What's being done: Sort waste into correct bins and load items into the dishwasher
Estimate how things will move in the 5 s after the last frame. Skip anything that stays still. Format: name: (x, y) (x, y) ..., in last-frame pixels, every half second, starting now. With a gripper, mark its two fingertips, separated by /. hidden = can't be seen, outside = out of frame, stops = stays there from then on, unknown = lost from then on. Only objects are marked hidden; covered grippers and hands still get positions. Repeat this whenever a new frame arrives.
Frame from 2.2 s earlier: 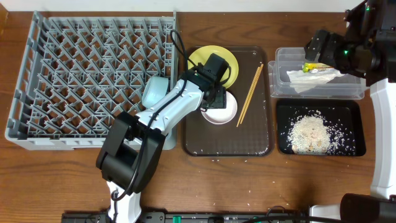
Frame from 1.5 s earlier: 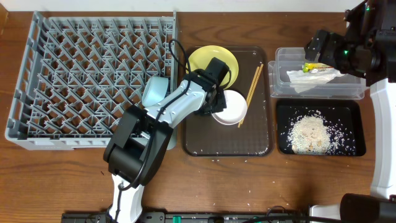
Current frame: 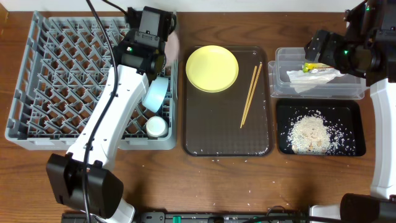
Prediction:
pale pink bowl: (166, 48) hidden (130, 40) (142, 43) (142, 46) (148, 54) (154, 62) stops
yellow plate: (212, 69) (212, 69) (212, 69) (212, 69) (212, 69) (212, 69) (212, 69) (212, 69) (212, 69) (214, 71) (219, 76)
robot's left gripper: (132, 47)/(133, 47) (107, 32)/(107, 31) (119, 40)/(119, 40) (129, 43)/(130, 43) (130, 45)/(131, 45) (150, 49)/(157, 51) (156, 53)/(171, 59) (176, 48)/(195, 46) (200, 80)/(212, 75) (195, 88)/(204, 80) (195, 92)/(204, 85)

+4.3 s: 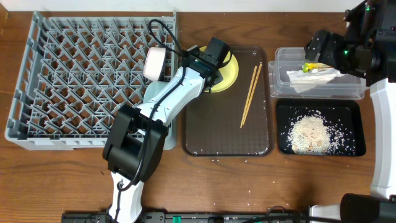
yellow plate: (212, 69) (217, 74) (221, 78) (225, 82) (225, 82) (229, 81) (233, 80) (233, 71) (222, 54) (170, 28) (126, 24)
robot's left gripper: (197, 83)/(207, 77) (195, 89)/(204, 82) (199, 90)/(200, 89) (198, 94)/(205, 91) (190, 90)/(204, 85) (201, 87)/(212, 81) (207, 86)/(208, 86) (206, 81)/(206, 81) (196, 60)/(197, 59) (126, 27)/(128, 27) (90, 24)/(91, 24)

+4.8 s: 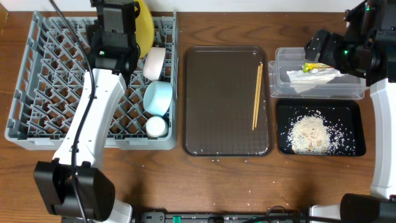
yellow plate: (139, 26) (108, 20) (112, 30) (118, 39) (124, 46) stops
robot's left gripper: (97, 26)/(98, 26) (87, 24)/(88, 24) (93, 30)/(94, 30) (90, 24)/(103, 24) (98, 23)/(119, 24) (115, 27)/(143, 26) (203, 66)/(228, 65) (233, 87)/(255, 89) (236, 93)/(256, 97) stops

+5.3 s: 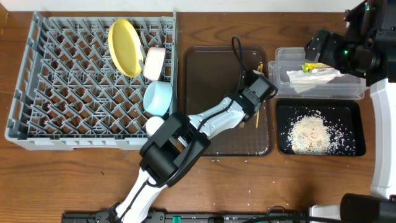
wooden chopstick: (251, 97) (247, 96) (238, 95) hidden (131, 89) (128, 101) (129, 106) stops
robot's left gripper: (235, 93)/(250, 98) (243, 101)/(245, 102) (228, 94)/(229, 94) (152, 75)/(153, 75) (126, 92)/(127, 92) (116, 97)/(133, 96) (145, 77)/(162, 75) (222, 89)/(239, 91) (242, 95)/(259, 100) (242, 95)/(259, 103) (245, 94)/(261, 102)

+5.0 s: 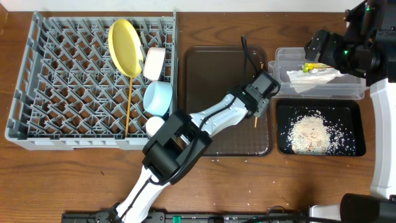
wooden chopstick: (259, 95) (250, 93) (240, 90) (231, 88) hidden (137, 85) (137, 98) stops
robot's left gripper: (245, 94)/(261, 102) (226, 91)/(243, 95) (228, 89)/(231, 90) (228, 96)/(229, 96) (173, 82)/(175, 82) (129, 92)/(130, 93) (114, 93)/(132, 93) (106, 105)/(130, 102) (103, 127)/(138, 123) (91, 121)/(128, 114) (74, 118)/(109, 107)

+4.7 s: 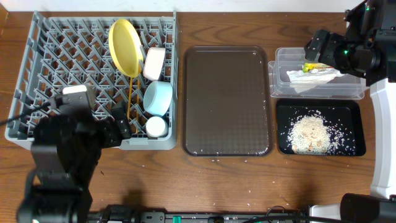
robot's left gripper: (83, 111)/(120, 103) (77, 123)/(111, 112) (90, 126)/(120, 117) (89, 129)/(120, 121) (91, 129)/(122, 121) (95, 132)/(125, 125) stops
robot's right gripper: (306, 46)/(339, 58) (306, 46)/(339, 58) (306, 46)/(339, 58) (306, 46)/(339, 58) (306, 46)/(339, 58) (306, 46)/(339, 58) (306, 46)/(339, 58) (306, 46)/(339, 58) (306, 42)/(340, 50) (290, 71)/(327, 69) (286, 117)/(321, 114)

